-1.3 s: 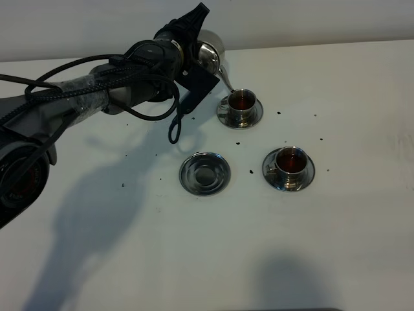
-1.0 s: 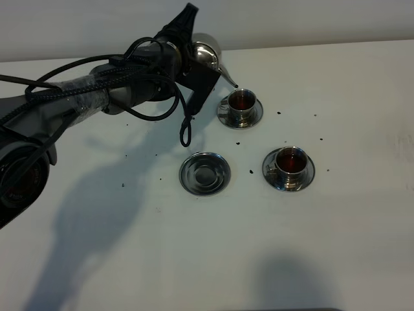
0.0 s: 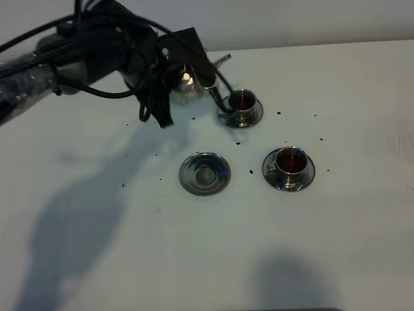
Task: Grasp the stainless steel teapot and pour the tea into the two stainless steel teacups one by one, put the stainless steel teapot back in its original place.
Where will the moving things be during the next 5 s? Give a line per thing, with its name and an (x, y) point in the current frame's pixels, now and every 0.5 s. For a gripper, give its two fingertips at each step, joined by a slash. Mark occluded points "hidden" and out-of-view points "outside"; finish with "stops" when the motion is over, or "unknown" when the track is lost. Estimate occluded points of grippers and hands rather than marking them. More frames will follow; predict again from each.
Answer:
stainless steel teapot: (186, 78) (193, 118) (208, 135) (206, 144) (200, 154) (201, 157) (202, 159) stops
black robot gripper: (159, 93)/(166, 95) (167, 139)/(175, 141) (182, 159)/(191, 161) (183, 169)/(191, 171) (179, 176)/(188, 178) (182, 177)/(190, 179) (184, 179)/(192, 181) (184, 179)/(193, 181) (179, 180)/(197, 184) outside outside

